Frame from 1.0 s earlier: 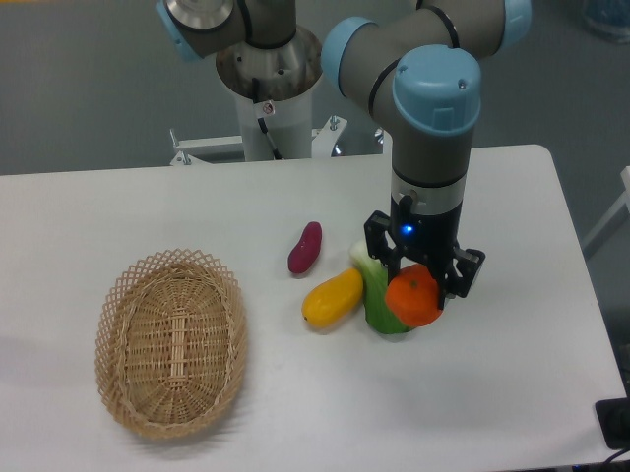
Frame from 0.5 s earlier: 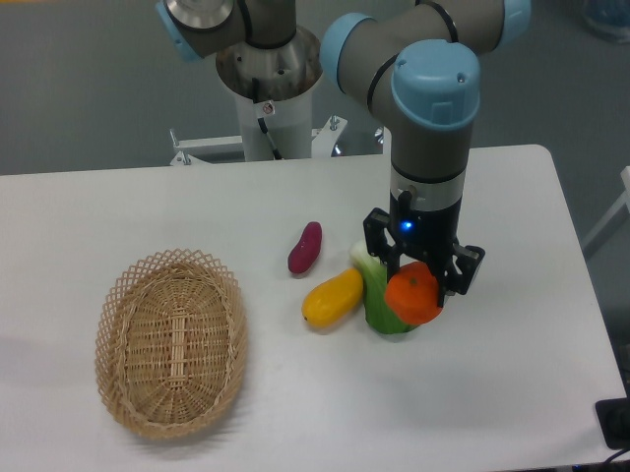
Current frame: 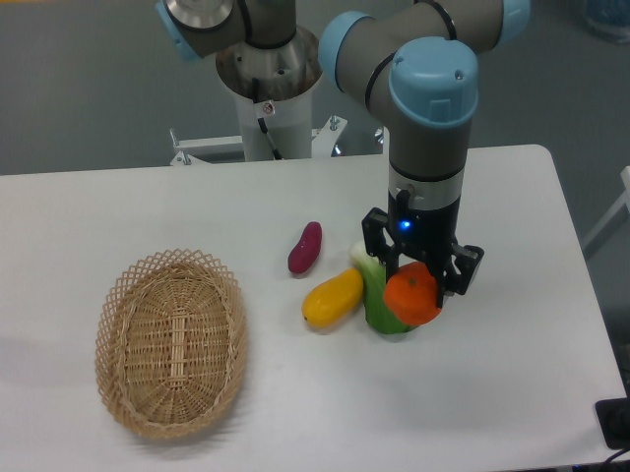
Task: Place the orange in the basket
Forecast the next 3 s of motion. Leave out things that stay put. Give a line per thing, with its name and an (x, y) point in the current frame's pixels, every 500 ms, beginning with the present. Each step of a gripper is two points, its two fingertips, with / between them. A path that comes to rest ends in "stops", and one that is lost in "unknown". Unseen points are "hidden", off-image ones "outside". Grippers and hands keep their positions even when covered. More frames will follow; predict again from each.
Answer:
orange: (412, 294) (370, 311) (281, 340) (201, 360) (173, 363) (170, 364) (166, 365)
gripper: (436, 301)/(394, 282) (421, 309)/(379, 291) (297, 343)/(258, 327) (220, 363)/(188, 345) (191, 364)/(160, 344) (185, 367)/(152, 346) (190, 369)/(146, 340)

